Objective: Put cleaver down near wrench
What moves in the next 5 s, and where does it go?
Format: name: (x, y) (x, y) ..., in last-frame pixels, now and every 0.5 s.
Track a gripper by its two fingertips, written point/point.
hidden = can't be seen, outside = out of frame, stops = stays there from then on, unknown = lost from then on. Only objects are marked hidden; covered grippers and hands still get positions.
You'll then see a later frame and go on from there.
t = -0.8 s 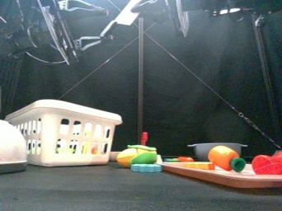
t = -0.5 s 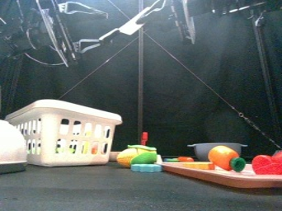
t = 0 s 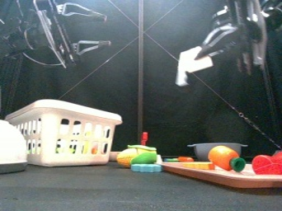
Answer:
white toy cleaver: (192, 64) (260, 102) (267, 115) (275, 128) (276, 137) (270, 140) (267, 146) (264, 152) (266, 150) (266, 149) hidden
orange toy bottle with green cap: (226, 159) (226, 159) (226, 159) (226, 159) (226, 159) (226, 159) (234, 158) (243, 158) (235, 158) (236, 158) (233, 158)
red toy food: (269, 164) (269, 164) (269, 164) (269, 164) (269, 164) (267, 164) (264, 164) (261, 164) stops
pink tray: (230, 174) (230, 174) (230, 174) (230, 174) (229, 174) (228, 174) (226, 174) (223, 174) stops
left gripper: (106, 19)/(110, 43) (105, 19)/(109, 44) (105, 22)/(109, 46) (106, 24)/(109, 48) (106, 26)/(108, 49) stops
right gripper: (195, 59)/(198, 56) (256, 95)/(260, 93) outside outside outside (280, 140)/(280, 137) (276, 147)/(279, 144) (271, 153)/(276, 151) (265, 146)/(271, 145) (259, 135)/(266, 139) (254, 127)/(260, 133)

